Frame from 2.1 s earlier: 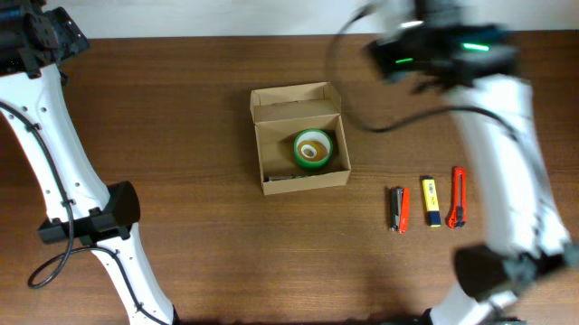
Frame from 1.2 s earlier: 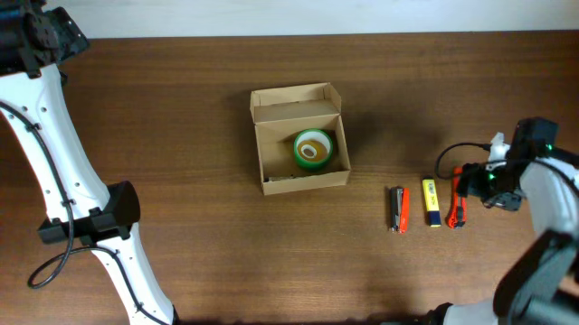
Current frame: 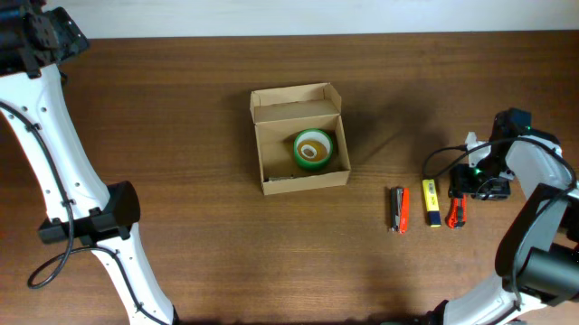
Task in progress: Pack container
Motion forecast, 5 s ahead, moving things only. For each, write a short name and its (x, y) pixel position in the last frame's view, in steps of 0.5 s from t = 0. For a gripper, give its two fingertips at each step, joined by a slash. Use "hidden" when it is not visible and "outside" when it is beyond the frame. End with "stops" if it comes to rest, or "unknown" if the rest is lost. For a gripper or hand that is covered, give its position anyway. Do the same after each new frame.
red utility knife: (458, 198) (458, 198) (461, 193) (410, 173) (350, 150) (306, 138) (305, 155) (303, 168) stops
robot's right gripper: (450, 195)/(475, 196) (450, 200)/(469, 201) (460, 195)/(462, 195) (478, 107)/(480, 107) (340, 101)/(341, 98) (306, 135)/(306, 133) (305, 153)/(306, 152) (303, 169)/(303, 161) (297, 133)/(304, 118) (468, 46)/(490, 45) (465, 156)/(500, 158)

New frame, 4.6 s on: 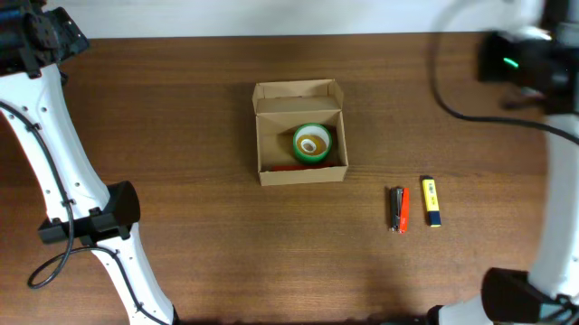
yellow highlighter: (432, 201) (432, 201) (432, 201) (432, 201) (432, 201) (430, 194) (448, 98) (353, 84) (314, 118) (298, 154) (291, 159)
robot's right gripper: (487, 65)/(519, 67) (455, 175)/(489, 176) (434, 200)/(465, 199) (421, 198)/(448, 197) (420, 198)/(444, 197) (433, 199)/(435, 199) (448, 82)/(450, 81) (338, 74)/(339, 72) (307, 139)/(307, 137) (292, 156)/(292, 154) (287, 161)/(288, 143)

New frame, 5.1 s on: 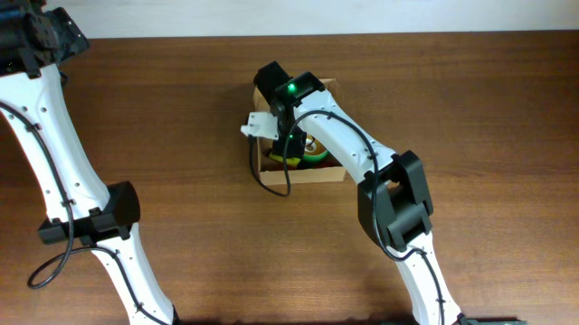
red and black stapler: hidden (399, 209) (399, 209) (399, 209) (399, 209) (399, 209) (399, 209) (399, 209) (401, 209) (403, 195) (408, 102)
robot's right gripper: (286, 154)/(288, 136) (349, 43)/(368, 30) (465, 133)/(500, 141) (372, 201)/(401, 200) (368, 213)/(398, 213) (387, 206)/(417, 209) (386, 213)/(417, 215) (389, 209)/(412, 211) (398, 216)/(404, 216) (400, 204)/(404, 204) (416, 84)/(421, 83)

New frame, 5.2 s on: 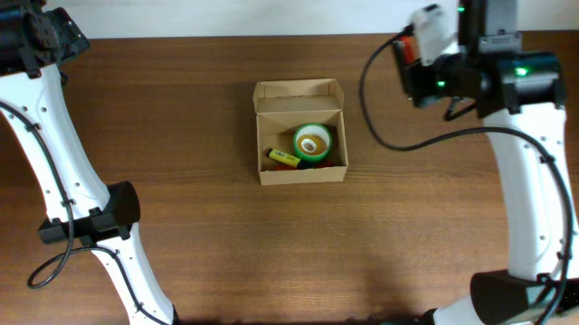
red and black stapler: (411, 62) (308, 117) (304, 147) (293, 156) (287, 162) (285, 165) stops
robot's left gripper: (10, 72)/(63, 43) (10, 72)/(63, 43) (10, 72)/(63, 43) (10, 72)/(63, 43) (10, 72)/(63, 43) (10, 72)/(63, 43) (19, 60)/(63, 34) (121, 46)/(121, 46) (214, 98)/(214, 98) (254, 114)/(254, 114) (256, 117)/(256, 117)
robot's right gripper: (399, 75)/(403, 73) (313, 119)/(314, 115) (309, 148)/(310, 145) (296, 159)/(297, 156) (287, 168)/(291, 148) (302, 108)/(316, 86) (409, 26)/(444, 19) (431, 61)/(431, 61) (378, 88)/(378, 88) (361, 108)/(361, 108) (340, 122)/(340, 122)

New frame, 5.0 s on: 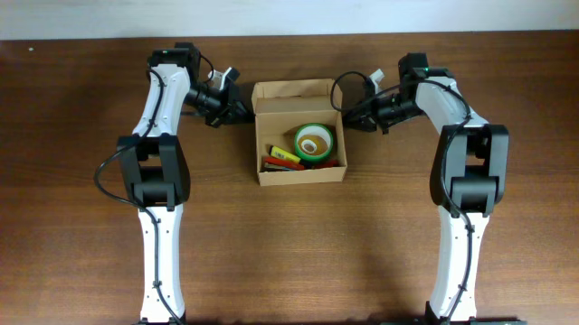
cardboard box: (299, 133) (299, 131) (299, 125) (301, 117) (301, 127) (301, 134) stops
robot's left gripper: (256, 117)/(256, 117) (266, 118)/(266, 118) (267, 105)/(267, 105) (260, 80)/(260, 80) (267, 89)/(267, 89) (263, 77)/(263, 77) (264, 82)/(264, 82) (272, 131)/(272, 131) (243, 106)/(243, 106) (222, 106)/(222, 106) (238, 129)/(238, 129)
robot's right gripper: (340, 122)/(340, 122) (339, 117)/(339, 117) (335, 103)/(335, 103) (338, 81)/(338, 81) (343, 79)/(343, 79) (367, 95)/(367, 95) (408, 140)/(408, 140) (418, 138)/(418, 138) (390, 131)/(390, 131) (360, 142)/(360, 142) (357, 146)/(357, 146)

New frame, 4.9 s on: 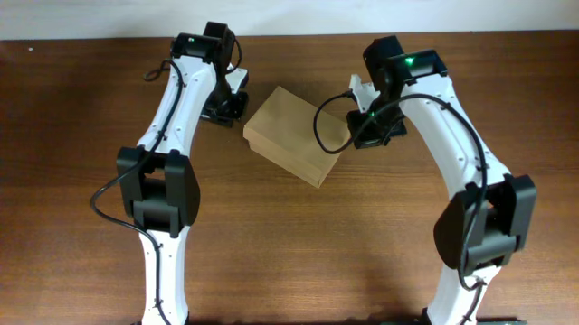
cardboard box: (299, 135) (312, 137) (317, 138) (321, 139) (323, 139) (323, 139) (323, 139) (323, 139) (323, 139) (319, 138) (312, 137)
robot's left gripper: (234, 126)/(234, 126) (264, 142)/(264, 142) (258, 137)/(258, 137) (253, 111)/(253, 111) (270, 121)/(270, 121) (281, 126)/(281, 126) (281, 139)/(281, 139) (276, 108)/(276, 108) (215, 78)/(215, 78) (206, 77)/(206, 77) (206, 77)/(206, 77)
robot's right gripper: (357, 145)/(357, 145) (373, 142)/(373, 142) (373, 143)/(373, 143) (360, 148)/(360, 148) (351, 151)/(351, 151) (351, 149)/(351, 149) (350, 154)/(350, 154) (354, 120)/(354, 120) (418, 125)/(418, 125) (401, 143)/(401, 143) (372, 141)/(372, 141)

